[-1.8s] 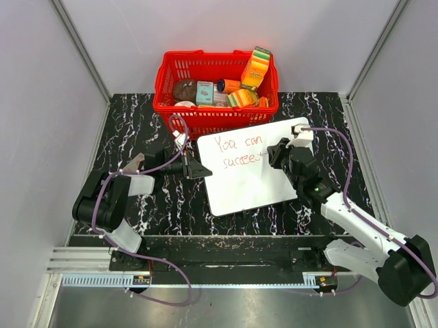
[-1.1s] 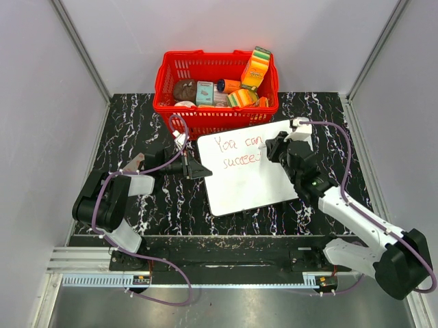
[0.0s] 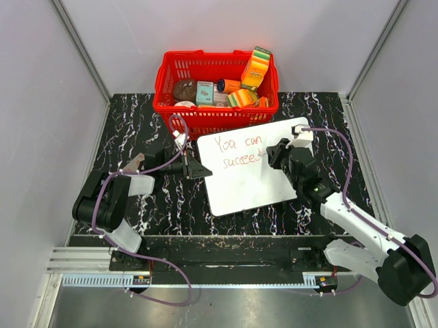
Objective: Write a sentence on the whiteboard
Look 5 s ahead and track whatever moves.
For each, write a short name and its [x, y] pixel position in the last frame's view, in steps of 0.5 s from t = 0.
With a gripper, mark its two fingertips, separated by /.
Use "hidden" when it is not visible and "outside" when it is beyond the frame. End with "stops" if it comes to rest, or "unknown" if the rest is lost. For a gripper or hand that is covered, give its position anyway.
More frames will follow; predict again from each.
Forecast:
red and white marker: [279, 151] [280, 154] [282, 155] [285, 150] [290, 147] [290, 148] [289, 149] [289, 151] [289, 152] [289, 151] [290, 148]
robot's right gripper: [269, 148]/[272, 148] [269, 151]/[272, 151] [270, 152]/[273, 152] [275, 144]/[278, 145] [281, 143]/[284, 143] [279, 144]/[282, 145] [279, 144]/[282, 145] [278, 148]/[282, 149] [278, 149]/[281, 149] [277, 146]/[281, 146] [279, 143]/[282, 143]

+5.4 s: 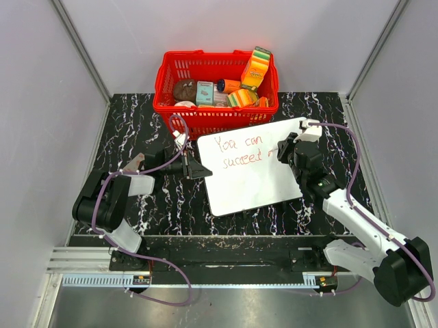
robot's right gripper: [280, 142]/[284, 143] [281, 146]/[285, 147] [283, 148]/[287, 148] [283, 148]/[287, 148] [285, 142]/[289, 142] [285, 142]/[288, 142] [284, 146]/[288, 146] [288, 146]/[291, 147] [286, 142]/[289, 143] stops

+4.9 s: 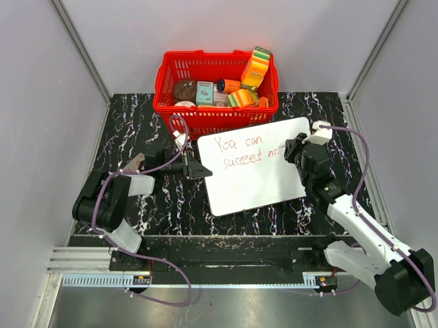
red and white marker: [298, 145] [297, 146] [298, 147] [299, 149] [299, 148] [300, 145] [301, 147] [302, 148] [303, 147] [305, 145] [307, 143]

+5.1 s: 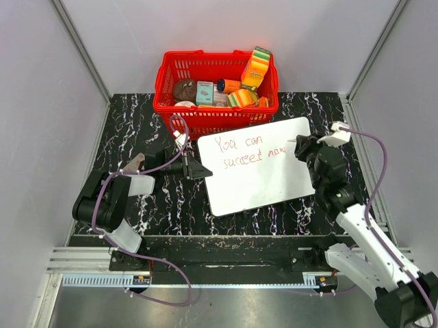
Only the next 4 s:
red and white marker: [308, 142] [311, 147] [309, 149] [294, 168] [276, 202] [274, 216] [275, 223] stops
robot's left gripper: [212, 173]/[212, 173] [211, 172]/[213, 174] [204, 168]/[212, 176] [183, 159]/[198, 167] [175, 161]/[192, 165] [174, 161]/[192, 165] [173, 161]/[191, 165] [174, 163]/[192, 165] [161, 165]/[180, 164]
robot's right gripper: [299, 136]/[303, 137] [303, 141]/[306, 142] [301, 144]/[304, 145] [288, 163]/[291, 164] [270, 199]/[272, 201] [269, 216]/[272, 219] [265, 210]/[277, 221] [270, 190]/[286, 198] [296, 157]/[320, 163]

